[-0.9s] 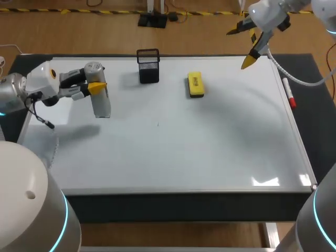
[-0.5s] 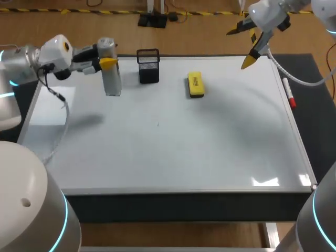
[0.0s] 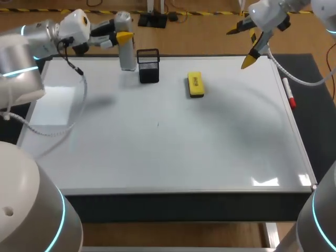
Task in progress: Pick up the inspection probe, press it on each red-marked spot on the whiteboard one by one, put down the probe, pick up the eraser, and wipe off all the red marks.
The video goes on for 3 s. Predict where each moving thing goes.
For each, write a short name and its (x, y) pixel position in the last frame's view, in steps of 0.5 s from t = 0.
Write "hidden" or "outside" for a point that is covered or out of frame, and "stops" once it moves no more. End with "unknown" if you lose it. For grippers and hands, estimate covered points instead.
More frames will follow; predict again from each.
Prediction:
gray inspection probe: (125, 41) (138, 30) (147, 30) (148, 35) (148, 43) (149, 50) (149, 52)
robot's left gripper: (128, 26) (141, 14) (151, 15) (150, 20) (151, 29) (152, 35) (152, 39)

